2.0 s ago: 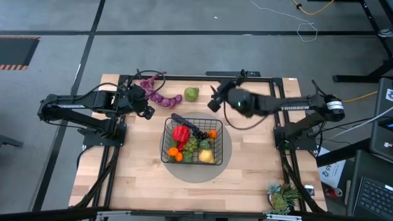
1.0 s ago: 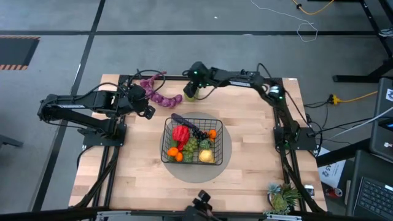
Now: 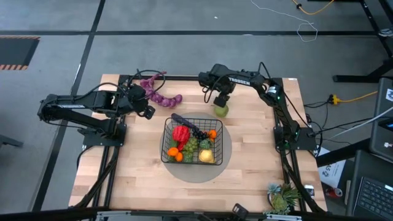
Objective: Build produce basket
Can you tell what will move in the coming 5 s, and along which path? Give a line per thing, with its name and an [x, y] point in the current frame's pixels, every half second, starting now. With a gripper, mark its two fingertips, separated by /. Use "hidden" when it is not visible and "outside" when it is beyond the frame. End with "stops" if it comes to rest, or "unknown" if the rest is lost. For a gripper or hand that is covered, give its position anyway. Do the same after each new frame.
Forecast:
green pear: [221, 110] [216, 113] [231, 117] [233, 120] [234, 120] [234, 120] hidden hidden hidden hidden hidden
robot's right gripper: [229, 97]/[232, 92] [208, 104]/[210, 99] [221, 111]/[222, 105] [235, 106]/[237, 100] [225, 106]/[229, 101] [232, 120]/[236, 115] [241, 121]/[244, 116] [225, 139]/[227, 133] [219, 133]/[222, 126] [235, 132]/[238, 126] [247, 135]/[253, 132]

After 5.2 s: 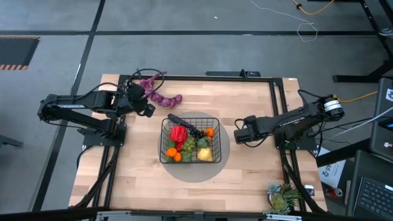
green pear: hidden [260, 124] [263, 118] [264, 117] [263, 117] [264, 123] [266, 128] [267, 131] [267, 136] [263, 141] [263, 142]
robot's right gripper: [248, 136]/[254, 134] [243, 135]/[250, 134] [245, 129]/[252, 129] [247, 110]/[254, 108] [255, 102]/[261, 99] [259, 114]/[266, 112] [258, 124]/[264, 122] [261, 124]/[267, 122] [263, 131]/[269, 129] [250, 136]/[255, 134] [252, 138]/[257, 135]

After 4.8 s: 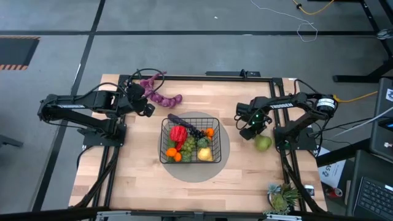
green pear: [263, 142] [263, 142] [263, 142] [260, 142] [260, 142] [251, 131] [229, 114] [209, 130] [191, 143] [188, 150] [189, 153]
robot's right gripper: [252, 138]/[257, 135] [252, 138]/[257, 135] [253, 138]/[256, 135] [250, 137]/[254, 135] [251, 136]/[253, 135] [241, 126]/[243, 124] [218, 108]/[219, 105] [188, 124]/[186, 119] [185, 137]/[183, 132] [183, 134]/[181, 124] [188, 110]/[189, 101]

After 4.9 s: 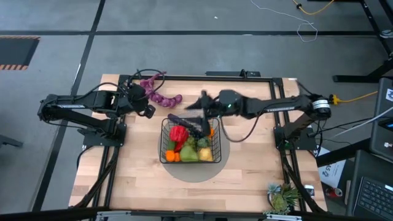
purple grape bunch: [159, 94] [159, 94] [159, 94] [159, 94] [159, 94] [160, 94] [162, 93] [165, 89] stops
dark purple eggplant: [181, 122] [181, 122] [181, 122] [181, 122] [181, 122] [181, 122] [182, 122] [186, 123] [191, 121] [195, 121] [196, 121]
robot's left gripper: [147, 94]/[150, 97] [151, 92]/[154, 94] [163, 85]/[166, 87] [168, 96]/[170, 98] [166, 94]/[169, 96] [164, 109]/[167, 111] [166, 114]/[170, 115] [174, 117]/[177, 118] [178, 117]/[179, 117] [179, 109]/[179, 109] [180, 107]/[180, 107]
robot's right gripper: [184, 120]/[184, 110] [216, 90]/[222, 83] [226, 92]/[233, 87] [224, 96]/[231, 90] [224, 96]/[231, 90] [225, 96]/[231, 90] [225, 96]/[231, 91] [225, 97]/[232, 91] [226, 97]/[232, 91] [226, 97]/[233, 91] [224, 102]/[230, 96]

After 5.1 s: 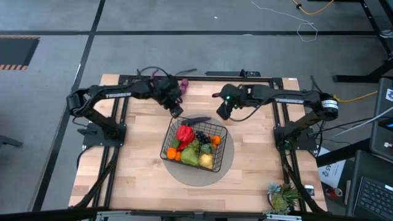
green pear: [190, 156] [190, 166] [190, 172] stops
dark purple eggplant: [196, 121] [194, 128] [193, 133] stops
black wire basket: [195, 144] [194, 153] [193, 159] stops
round gray mat: [198, 150] [198, 159] [198, 164] stops
robot's left gripper: [180, 110]/[181, 111] [185, 120]/[186, 122] [186, 129]/[187, 131] [181, 125]/[182, 127] [168, 106]/[169, 109] [166, 104]/[168, 107] stops
robot's right gripper: [222, 105]/[227, 99] [215, 123]/[219, 116] [214, 133]/[217, 124] [218, 91]/[223, 83] [206, 117]/[208, 111] [204, 133]/[203, 126] [204, 135]/[203, 128] [206, 132]/[205, 126] [205, 130]/[204, 124] [203, 129]/[202, 123] [203, 133]/[202, 127]

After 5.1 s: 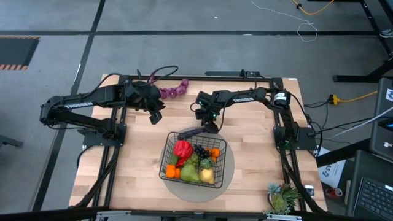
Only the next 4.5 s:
green pear: [190, 173] [190, 173] [189, 174] [189, 174] [189, 174] [189, 174] [189, 174] [189, 174] [191, 170] [198, 159]
dark purple eggplant: [192, 133] [192, 132] [186, 126] [188, 110] [187, 126] [186, 147] [188, 158] [188, 158] [189, 156] [192, 147]
black wire basket: [193, 160] [193, 160] [193, 160] [193, 160] [193, 160] [193, 160] [193, 160] [193, 160] [195, 157] [199, 146]
round gray mat: [198, 165] [198, 165] [197, 165] [197, 165] [197, 165] [197, 165] [197, 165] [197, 165] [199, 162] [201, 152]
robot's right gripper: [203, 133]/[202, 127] [203, 133]/[202, 128] [198, 125]/[198, 124] [201, 105]/[201, 105] [205, 125]/[205, 125] [202, 145]/[203, 143] [202, 152]/[203, 144] [207, 153]/[208, 145] [201, 149]/[202, 142] [204, 130]/[204, 123]

